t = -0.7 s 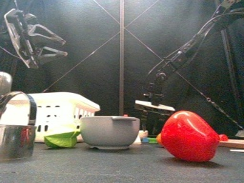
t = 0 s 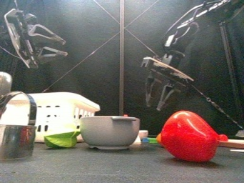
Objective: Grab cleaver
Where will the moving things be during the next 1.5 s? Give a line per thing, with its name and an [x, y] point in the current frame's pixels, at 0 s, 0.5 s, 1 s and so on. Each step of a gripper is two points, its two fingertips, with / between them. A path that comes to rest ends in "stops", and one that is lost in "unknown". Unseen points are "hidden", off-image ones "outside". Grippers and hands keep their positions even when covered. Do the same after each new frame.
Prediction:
white toy cleaver: [238, 151] [238, 151] [239, 145] [240, 137]
right gripper: [148, 106]/[159, 110] [180, 101]/[191, 104] outside outside

